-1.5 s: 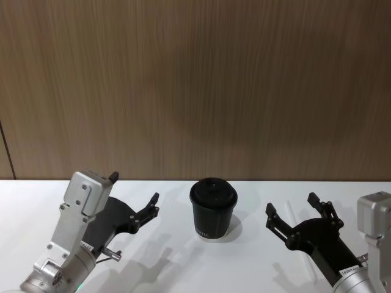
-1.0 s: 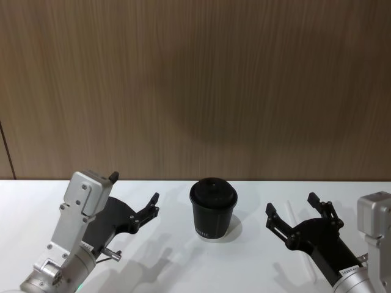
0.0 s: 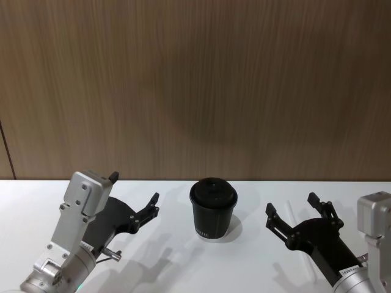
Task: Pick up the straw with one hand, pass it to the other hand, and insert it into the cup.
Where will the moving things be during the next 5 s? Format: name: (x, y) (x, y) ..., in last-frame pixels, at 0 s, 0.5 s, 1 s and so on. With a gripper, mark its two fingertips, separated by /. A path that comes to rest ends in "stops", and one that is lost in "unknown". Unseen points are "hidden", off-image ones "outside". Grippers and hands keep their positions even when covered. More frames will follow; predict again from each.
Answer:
robot's right gripper: (271, 205)/(311, 195) (276, 213)/(316, 203) (277, 236)/(315, 226) (283, 246)/(321, 239) (291, 253)/(328, 250) (289, 258)/(326, 252) (287, 265)/(324, 257) (291, 264)/(324, 258) (296, 263)/(319, 260) (297, 264)/(317, 261) (299, 264)/(315, 262)

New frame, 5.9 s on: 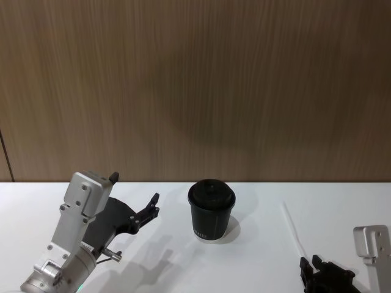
white straw: (299, 243) (298, 243) (295, 242) (303, 229) (312, 206) (313, 179) (294, 162) (273, 155) (263, 153) (260, 152) (258, 152)
robot's left gripper: (117, 173)/(156, 194) (117, 173)/(156, 194) (117, 173)/(156, 194) (117, 173)/(156, 194) (117, 173)/(156, 194) (117, 173)/(156, 194) (117, 173)/(156, 194) (117, 173)/(156, 194) (119, 172)/(157, 193) (133, 170)/(170, 188) (157, 171)/(191, 182)
robot's right gripper: (303, 265)/(312, 263) (304, 265)/(311, 264) (306, 265)/(310, 264) (313, 256)/(315, 256) (331, 228)/(332, 228) (335, 205)/(336, 204) (321, 187)/(322, 187) (299, 182)/(300, 181) (292, 181)/(293, 180) stops

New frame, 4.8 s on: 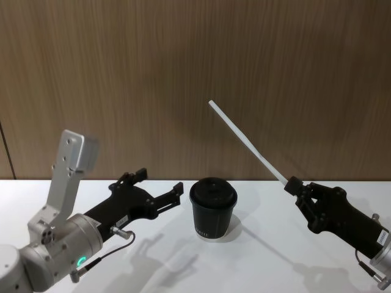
robot's left gripper: (146, 170)/(181, 185) (180, 171)/(210, 177) (213, 161)/(238, 162) (220, 150)/(243, 147) (230, 146)/(252, 141) (237, 145)/(260, 140) (238, 144)/(261, 138) (243, 142)/(257, 139) (246, 142)/(250, 141) (247, 142)/(248, 142) (246, 142)/(247, 142)

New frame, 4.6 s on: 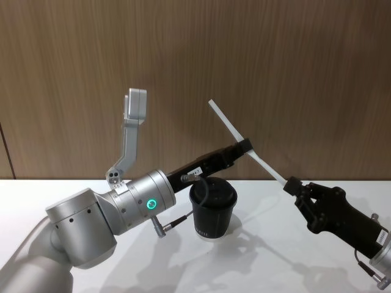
white straw: (255, 153) (251, 152) (238, 145) (224, 139) (211, 132) (196, 126) (187, 125) (189, 126) (197, 128) (205, 131) (208, 135)
robot's left gripper: (247, 142)/(248, 142) (246, 142)/(247, 142) (245, 141)/(246, 141) (232, 137)/(234, 137) (209, 125)/(211, 125) (188, 114)/(189, 114) (187, 117)/(188, 118) (188, 119)/(190, 120) (197, 121)/(198, 121) (206, 123)/(207, 124) (208, 127)/(209, 128)
robot's right gripper: (289, 181)/(290, 180) (287, 181)/(291, 178) (280, 185)/(293, 172) (276, 191)/(298, 168) stops

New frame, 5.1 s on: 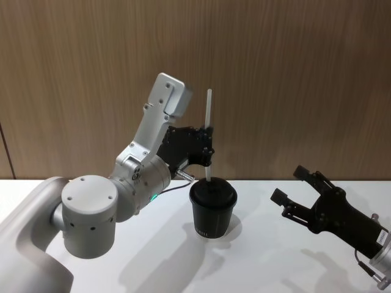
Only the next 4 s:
white straw: (208, 136) (211, 139) (212, 154) (213, 169) (213, 178) stops
robot's left gripper: (208, 127)/(209, 128) (211, 131)/(213, 132) (211, 131)/(217, 134) (204, 126)/(227, 139) (194, 127)/(229, 146) (185, 136)/(220, 157) (184, 136)/(220, 157) (187, 133)/(223, 155) (188, 132)/(224, 154)
robot's right gripper: (276, 191)/(298, 168) (276, 191)/(298, 168) (276, 191)/(298, 168) (276, 191)/(298, 168) (275, 189)/(298, 166) (269, 173)/(294, 151) (270, 155)/(300, 135) stops

